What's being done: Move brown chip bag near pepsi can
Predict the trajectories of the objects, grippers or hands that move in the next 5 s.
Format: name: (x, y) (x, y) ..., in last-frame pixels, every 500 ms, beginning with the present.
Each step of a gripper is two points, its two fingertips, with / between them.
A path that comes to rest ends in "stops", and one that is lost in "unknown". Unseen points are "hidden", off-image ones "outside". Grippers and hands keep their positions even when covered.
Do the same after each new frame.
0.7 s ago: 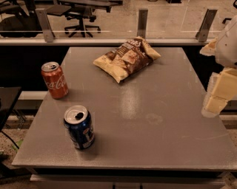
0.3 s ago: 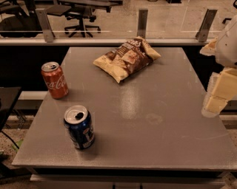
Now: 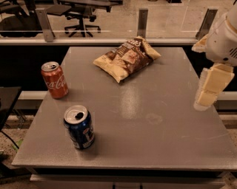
brown chip bag: (127, 60) (127, 60) (127, 60) (127, 60) (127, 60) (127, 60) (127, 60) (127, 60) (128, 60) (131, 60) (136, 65)
robot gripper: (199, 107)/(193, 49) (182, 92)/(177, 42) (168, 82)/(162, 39) (156, 76)/(147, 38) (147, 72)/(136, 38) (140, 71)/(128, 39) (137, 70)/(125, 40) (135, 69)/(124, 44) (133, 66)/(127, 53) (134, 63)/(129, 55) (138, 65)/(134, 57)

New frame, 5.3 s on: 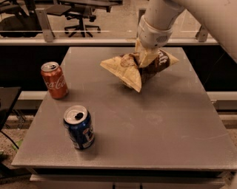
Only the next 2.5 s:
brown chip bag: (139, 68) (139, 75) (138, 85) (135, 93) (133, 102) (132, 110)
robot gripper: (141, 66)/(138, 58) (144, 73)/(139, 64) (144, 82)/(139, 72) (141, 89)/(136, 79) (141, 99)/(131, 81) (143, 106)/(127, 80)

